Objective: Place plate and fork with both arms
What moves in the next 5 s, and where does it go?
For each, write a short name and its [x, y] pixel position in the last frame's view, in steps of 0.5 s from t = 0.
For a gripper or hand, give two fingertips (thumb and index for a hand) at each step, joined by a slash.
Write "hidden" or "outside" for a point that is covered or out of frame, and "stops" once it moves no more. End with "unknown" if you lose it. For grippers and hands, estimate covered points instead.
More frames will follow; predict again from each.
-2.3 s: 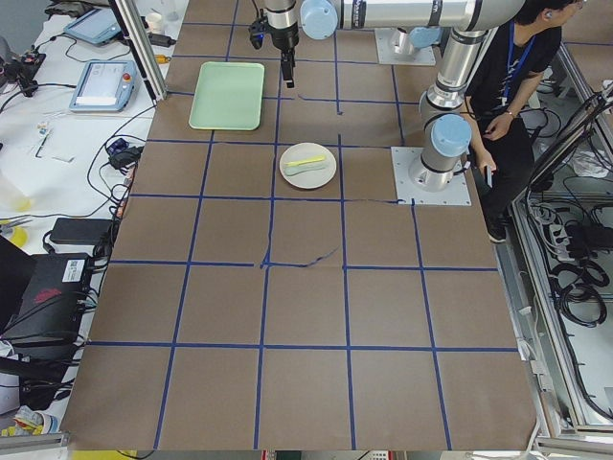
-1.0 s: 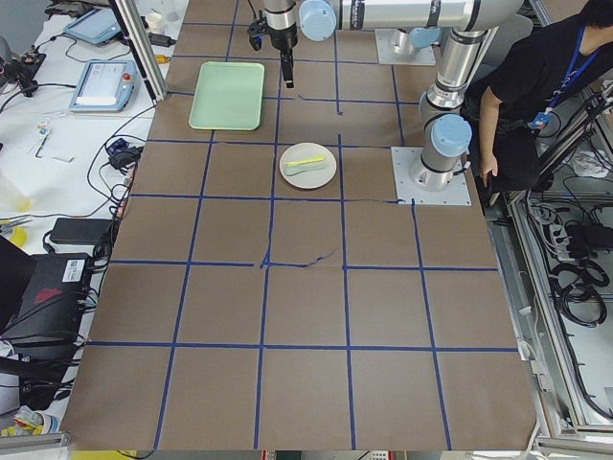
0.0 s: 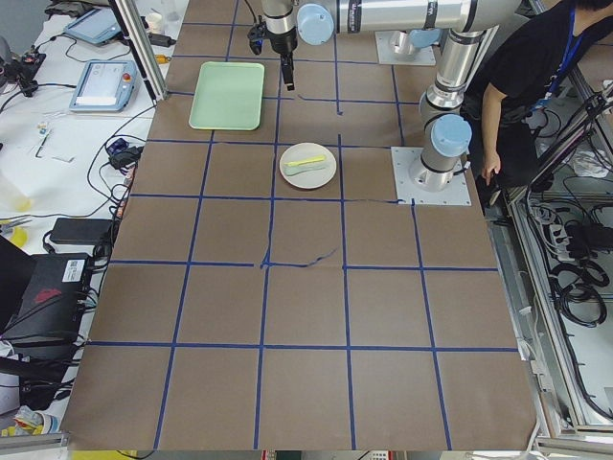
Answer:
white round plate: [307, 166] [307, 166] [307, 166] [307, 166] [307, 166] [302, 163] [296, 160] [293, 158] hidden hidden hidden
yellow plastic fork: [306, 161] [306, 161] [306, 161] [306, 161] [306, 161] [300, 159] [295, 157] [291, 155] hidden hidden hidden
pale green spoon: [306, 169] [306, 169] [306, 169] [306, 169] [306, 169] [301, 166] [295, 164] [292, 162] hidden hidden hidden
right gripper: [290, 91]/[288, 87] [289, 101]/[287, 96] [289, 112]/[286, 108] [298, 152]/[295, 146] [307, 191]/[304, 184] [304, 193]/[301, 187] [299, 190]/[297, 184] [285, 175]/[283, 171] [258, 146]/[256, 141] [234, 121]/[233, 117] [225, 113]/[223, 110]
human hand on the left: [498, 172]/[488, 183] [501, 171]/[492, 183] [504, 171]/[496, 182] [507, 172]/[500, 183] [509, 172]/[503, 185] [507, 181]/[501, 193] [504, 192]/[497, 202] [505, 199]/[497, 209] [509, 204]/[501, 214] [514, 209]/[507, 219] [520, 212]/[516, 223]

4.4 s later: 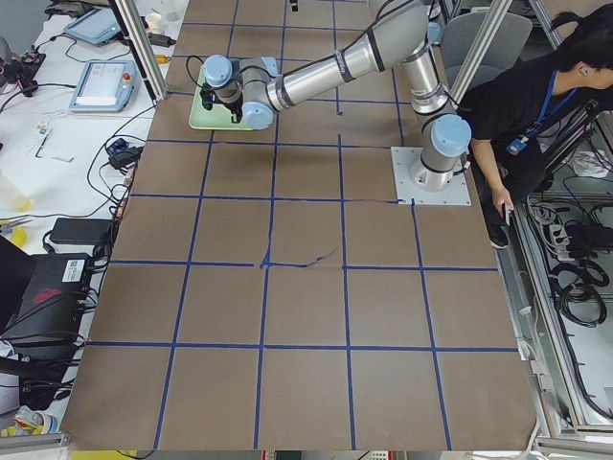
right gripper: [237, 123]/[236, 119] [227, 115]/[226, 111] [218, 109]/[216, 105] [218, 112]/[213, 108] [224, 118]/[217, 113] [239, 127]/[232, 122] [252, 134]/[244, 130] [254, 135]/[246, 130] [254, 136]/[246, 131] [253, 139]/[245, 135] [252, 142]/[245, 137]
left gripper: [296, 11]/[293, 11] [296, 11]/[293, 11] [295, 12]/[292, 11] [281, 17]/[279, 16] [267, 30]/[265, 28] [252, 53]/[250, 50] [241, 74]/[239, 70] [238, 86]/[236, 83] stops
human hand on the left: [512, 208]/[505, 218] [519, 211]/[514, 222] [525, 215]/[522, 226] [520, 218]/[517, 229] stops

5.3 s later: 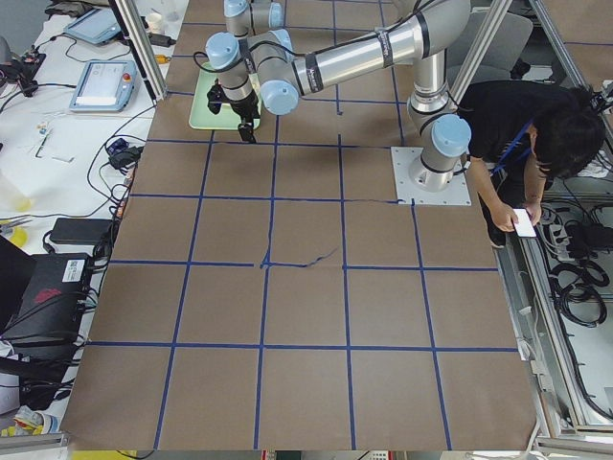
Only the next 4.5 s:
right gripper: [252, 144]/[244, 139] [252, 142]/[244, 137] [252, 139]/[244, 135] [252, 136]/[245, 131] [253, 133]/[245, 128] [260, 121]/[253, 116] [271, 104]/[266, 98] [281, 89]/[277, 83] [285, 86]/[281, 80] [289, 83]/[285, 78]
left gripper: [239, 90]/[237, 88] [237, 82]/[235, 80] [236, 74]/[234, 72] [237, 69]/[235, 66] [239, 65]/[237, 61] outside outside outside outside outside

